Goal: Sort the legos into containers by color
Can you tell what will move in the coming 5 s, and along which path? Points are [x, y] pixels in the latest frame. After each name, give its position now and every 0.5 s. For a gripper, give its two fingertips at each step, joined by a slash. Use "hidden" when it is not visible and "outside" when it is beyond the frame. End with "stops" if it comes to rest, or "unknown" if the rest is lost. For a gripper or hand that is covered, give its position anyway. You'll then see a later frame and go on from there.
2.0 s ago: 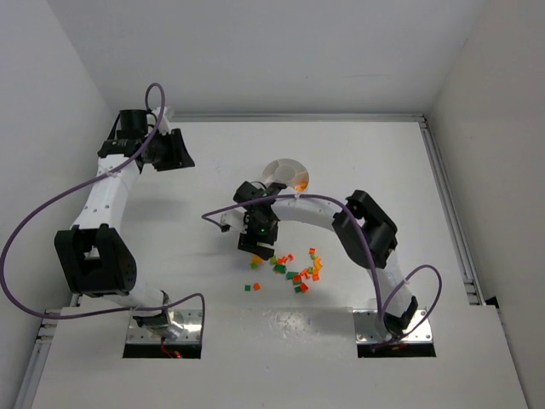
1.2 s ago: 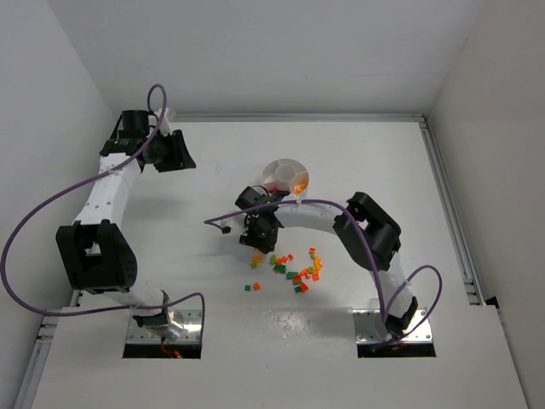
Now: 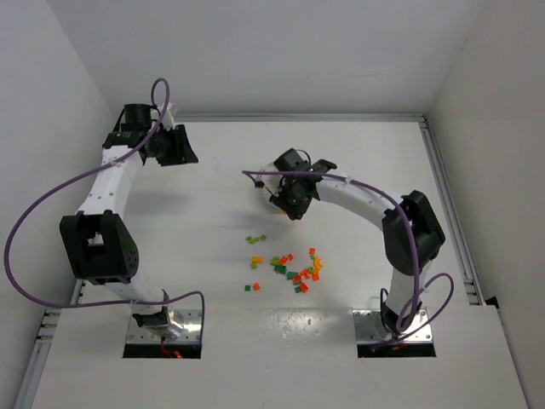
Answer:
yellow-orange lego brick: [284, 211] [289, 179] [294, 170] [297, 174] [299, 179] [298, 174] [297, 176] hidden hidden hidden [301, 187]
robot's left gripper: [188, 161]/[198, 160] [190, 163]/[200, 162] [190, 163]/[201, 162] [191, 164]/[202, 162] [194, 164]/[205, 163] [194, 165]/[205, 163] [194, 165]/[205, 163] [194, 165]/[205, 163] [194, 165]/[205, 163] [194, 166]/[206, 166] [244, 228]/[248, 242]
robot's right gripper: [292, 216]/[295, 210] [296, 181]/[300, 175] [300, 177]/[304, 172] [305, 192]/[310, 187] [307, 186]/[311, 181] [305, 179]/[309, 173] [304, 180]/[309, 175] [302, 182]/[308, 174] [300, 185]/[308, 175] [300, 183]/[308, 172] [347, 193]/[357, 187]

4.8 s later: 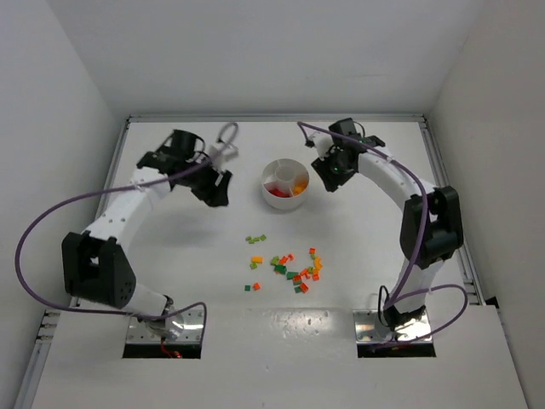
yellow-orange lego brick: [257, 259] hidden hidden hidden hidden hidden [299, 188] hidden hidden hidden hidden
robot's left gripper: [218, 194]/[228, 203] [258, 249]/[260, 261] [257, 257]/[260, 269] [260, 258]/[262, 264] [288, 211]/[289, 213] [304, 169]/[306, 172] [303, 175]/[309, 182] [281, 147]/[302, 162] [235, 139]/[262, 147] [225, 147]/[251, 155] [225, 148]/[251, 155]
robot's right gripper: [328, 188]/[337, 181] [352, 194]/[362, 189] [351, 194]/[361, 189] [350, 193]/[360, 189] [348, 192]/[360, 186] [340, 191]/[363, 181] [342, 193]/[365, 183] [339, 216]/[350, 209] [312, 247]/[317, 236] [312, 250]/[316, 242] [318, 259]/[322, 251]

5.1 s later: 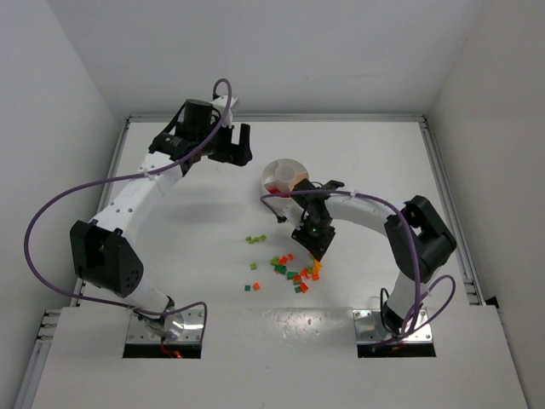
yellow-orange lego brick: [318, 262] [318, 263] [318, 265] [317, 263] [309, 232] [301, 202] [298, 190] stops
robot's left gripper: [225, 148]/[251, 156] [224, 149]/[251, 156] [222, 150]/[248, 157] [221, 150]/[248, 157] [222, 153]/[249, 161] [221, 152]/[247, 160] [220, 152]/[246, 160] [220, 153]/[246, 161] [218, 152]/[245, 161] [221, 153]/[247, 162] [217, 159]/[244, 168]
robot's right gripper: [318, 259]/[322, 253] [318, 262]/[321, 257] [321, 267]/[323, 263] [322, 266]/[322, 265] [317, 247]/[317, 247] [305, 201]/[305, 200] [303, 192]/[303, 191] [300, 188]/[304, 185] [325, 227]/[332, 219] [328, 265]/[330, 257] [323, 276]/[324, 266]

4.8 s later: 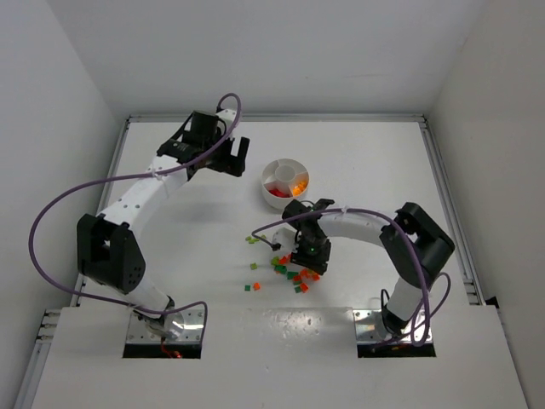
robot's right gripper: [320, 273]/[322, 264] [324, 276]/[325, 267] [313, 276]/[314, 268] [310, 274]/[311, 269] [311, 274]/[312, 269] [310, 273]/[311, 269] [314, 268]/[316, 264] [315, 269]/[317, 262] [318, 270]/[322, 259] [320, 268]/[322, 263] [320, 243]/[322, 239]

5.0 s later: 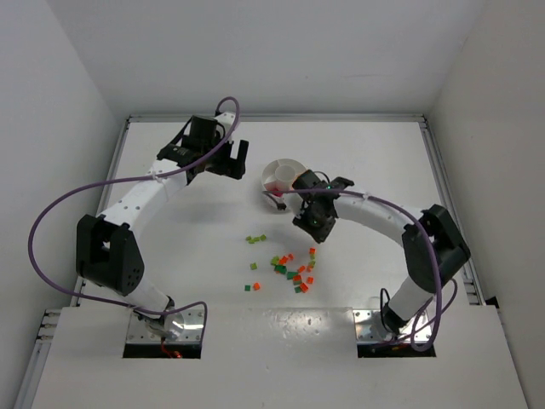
robot's right gripper: [318, 240]/[321, 235] [298, 196]/[301, 192] [299, 188]/[302, 185] [299, 186]/[307, 179] [296, 174]/[304, 167] [289, 179]/[305, 165] [288, 192]/[306, 175] [289, 188]/[308, 172] [293, 194]/[311, 178] [300, 193]/[319, 177] [310, 177]/[330, 163]

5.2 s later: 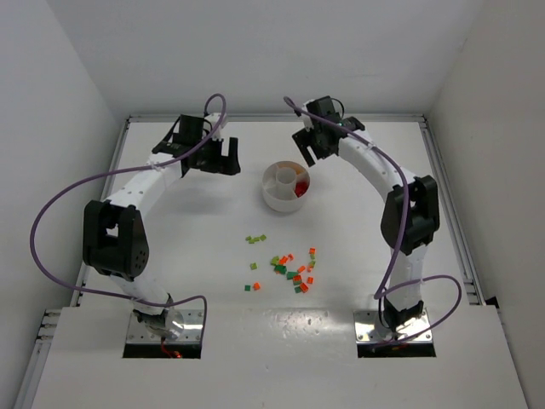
robot's left gripper: [215, 165]/[240, 169] [222, 166]/[246, 172] [223, 166]/[247, 173] [219, 181]/[242, 192] [236, 208]/[249, 231] [243, 236]/[253, 253] [248, 237]/[255, 248] [253, 237]/[257, 244] [252, 237]/[254, 241] [259, 234]/[259, 235] [258, 209]/[263, 217]
robot's right gripper: [312, 160]/[334, 146] [303, 190]/[319, 179] [304, 191]/[321, 180] [313, 200]/[328, 189] [335, 207]/[357, 188] [332, 196]/[353, 182] stops

